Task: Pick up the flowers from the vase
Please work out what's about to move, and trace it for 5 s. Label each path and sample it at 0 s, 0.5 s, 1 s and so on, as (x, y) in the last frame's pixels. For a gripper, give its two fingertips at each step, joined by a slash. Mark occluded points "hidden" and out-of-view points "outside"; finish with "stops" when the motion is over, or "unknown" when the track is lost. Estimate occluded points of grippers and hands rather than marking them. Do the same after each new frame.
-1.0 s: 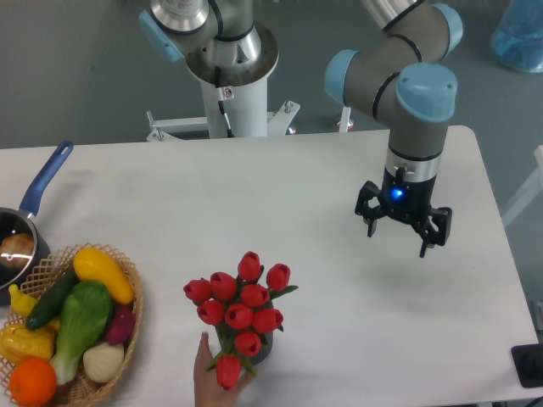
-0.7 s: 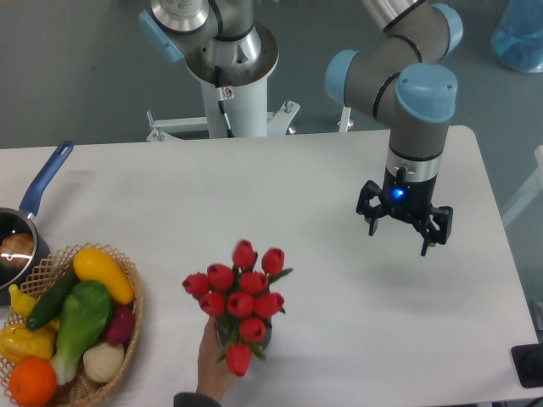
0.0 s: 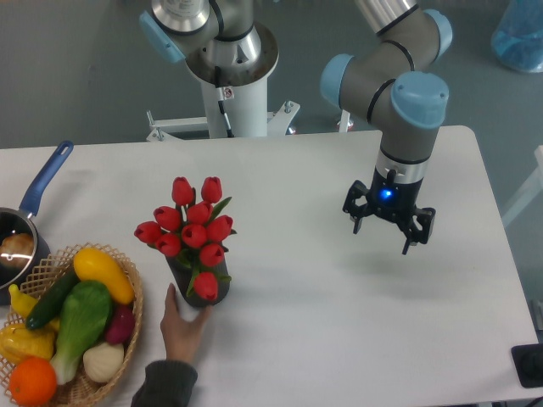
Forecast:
red tulip bouquet: (191, 234) (191, 236) (191, 236) (189, 237) (182, 240) (179, 238) (191, 226) (209, 205) (233, 177) (261, 154) (307, 171)
gripper: (401, 248)/(357, 229) (359, 257)/(314, 234) (280, 241)/(239, 211) (221, 236)/(184, 198) (191, 233)/(183, 225) (194, 226)/(194, 226) (207, 212)/(207, 212) (222, 191)/(222, 191) (235, 166)/(235, 166) (261, 135)/(261, 135) (328, 146)/(328, 146)

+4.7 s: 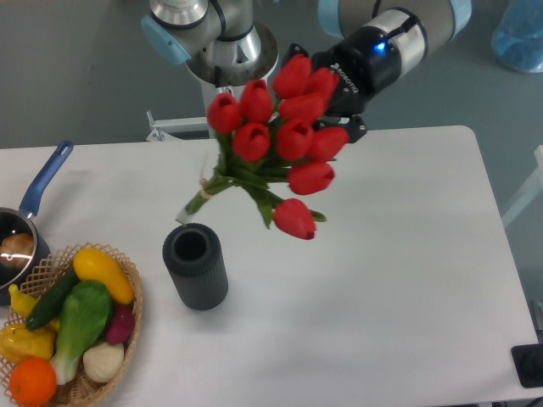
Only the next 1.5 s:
red tulip bouquet: (271, 148) (325, 183) (379, 218) (422, 246)
gripper: (266, 135)/(266, 135) (361, 150)/(361, 150) (403, 210)/(403, 210) (424, 220)/(424, 220)

